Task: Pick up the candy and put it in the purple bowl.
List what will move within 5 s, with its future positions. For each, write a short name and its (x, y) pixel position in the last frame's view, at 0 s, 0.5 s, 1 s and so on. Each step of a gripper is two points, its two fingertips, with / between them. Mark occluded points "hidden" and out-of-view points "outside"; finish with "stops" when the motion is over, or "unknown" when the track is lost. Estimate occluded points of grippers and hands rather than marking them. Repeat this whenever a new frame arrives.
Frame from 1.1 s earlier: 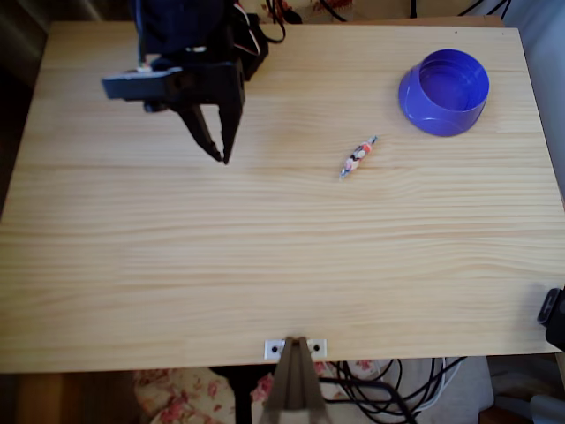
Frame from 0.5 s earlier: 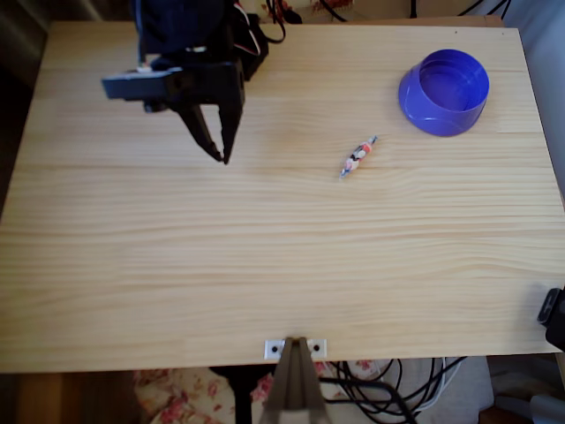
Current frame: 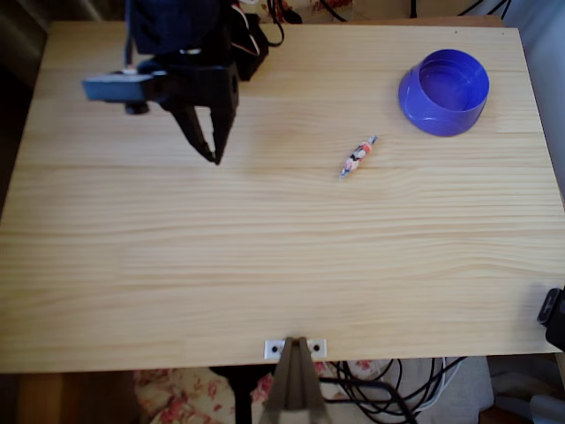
black gripper: (212, 162)/(217, 165) (218, 160)/(224, 164) (231, 152)/(237, 156) (266, 119)/(272, 123) (285, 91)/(292, 96) (327, 95)/(334, 101) (340, 114)/(347, 120) (333, 136)/(341, 142) (346, 144)/(358, 151) (354, 150)/(369, 159) (345, 152)/(358, 161)

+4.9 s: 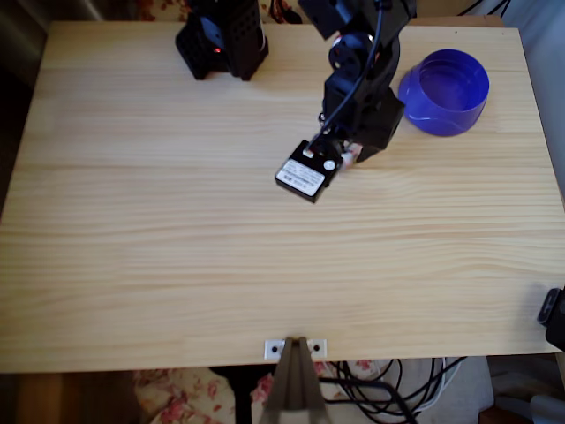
wrapped candy: (354, 154) (352, 149) (400, 112) (457, 61) (452, 77) (446, 93) stops
black gripper: (345, 152)/(358, 162) (346, 150)/(355, 158) (397, 111)/(407, 110) (456, 59)/(448, 72) (469, 59)/(458, 76) (482, 58)/(469, 80) (441, 87)/(433, 102) (335, 134)/(340, 139) (257, 156)/(266, 157) (218, 156)/(224, 159) (215, 155)/(220, 157)

